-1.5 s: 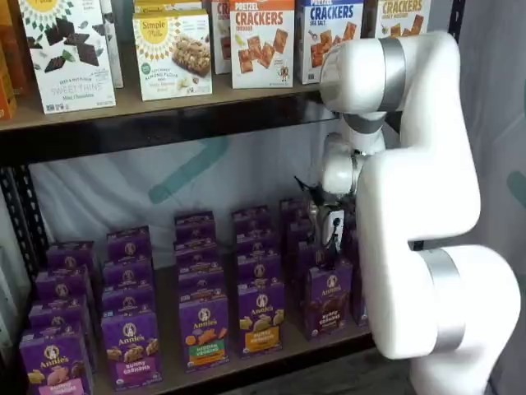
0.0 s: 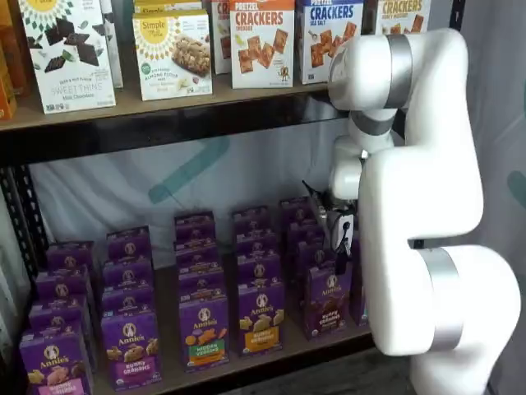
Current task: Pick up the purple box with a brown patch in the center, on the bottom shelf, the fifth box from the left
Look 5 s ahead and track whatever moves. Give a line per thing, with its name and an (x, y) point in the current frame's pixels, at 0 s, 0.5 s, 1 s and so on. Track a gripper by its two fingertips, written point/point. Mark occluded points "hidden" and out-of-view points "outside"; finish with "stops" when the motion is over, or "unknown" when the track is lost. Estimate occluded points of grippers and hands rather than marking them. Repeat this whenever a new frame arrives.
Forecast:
robot gripper: (340, 274)/(328, 255) (339, 279)/(327, 260) (339, 283)/(326, 264) (338, 287)/(326, 268) (336, 289)/(326, 272) (334, 289)/(326, 276) (332, 290)/(326, 281) (332, 290)/(327, 281) stops

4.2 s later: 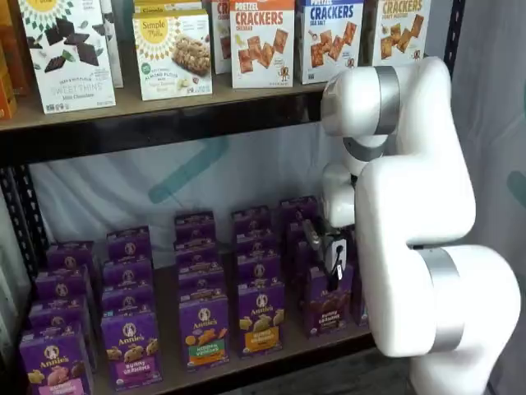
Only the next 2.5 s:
purple Annie's chocolate Bunny Grahams box: (328, 300) (330, 302) (332, 304) (333, 310) (332, 319) (331, 322)
robot gripper: (332, 290)/(327, 281) (334, 291)/(329, 282) (336, 292)/(332, 283) (337, 296)/(333, 287) (336, 305)/(331, 295) (335, 307)/(330, 298)

